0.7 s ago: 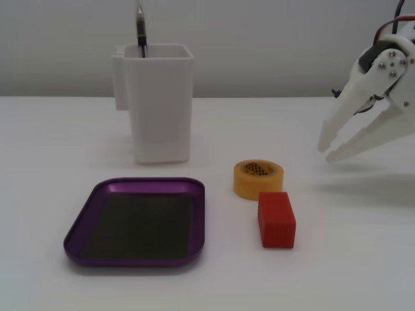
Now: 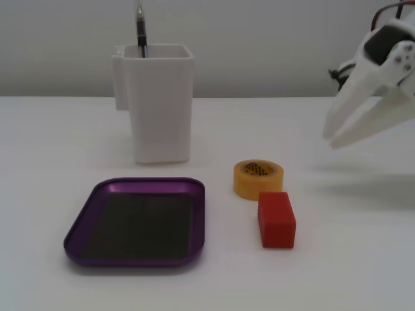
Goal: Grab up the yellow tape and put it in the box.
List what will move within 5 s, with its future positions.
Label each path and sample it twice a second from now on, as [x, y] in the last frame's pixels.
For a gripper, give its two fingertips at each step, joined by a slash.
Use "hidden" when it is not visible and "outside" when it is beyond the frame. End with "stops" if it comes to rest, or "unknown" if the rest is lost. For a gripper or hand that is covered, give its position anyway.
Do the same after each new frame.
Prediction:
yellow tape roll: [258, 179] [258, 179] [258, 179] [258, 179] [262, 181] [274, 138] [235, 152] [182, 183] [147, 202] [140, 205] [139, 206]
white robot gripper: [326, 138]/[333, 146] [301, 146]/[322, 150] [275, 155]/[311, 153] [262, 168]/[301, 166] [267, 182]/[306, 185] [280, 141]/[306, 146] [241, 155]/[264, 160] [189, 186]/[211, 190] [145, 166]/[173, 173] [113, 68]/[158, 84] outside

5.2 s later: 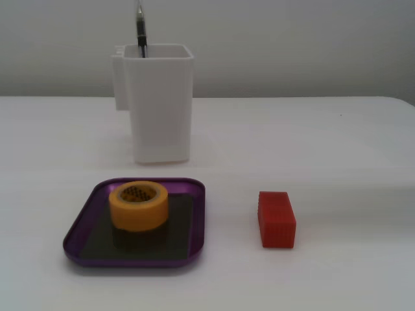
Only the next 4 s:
white robot gripper: outside [381, 26]/[414, 54] [314, 145]/[346, 166] [331, 159]/[347, 172] [341, 168]/[348, 176] stops

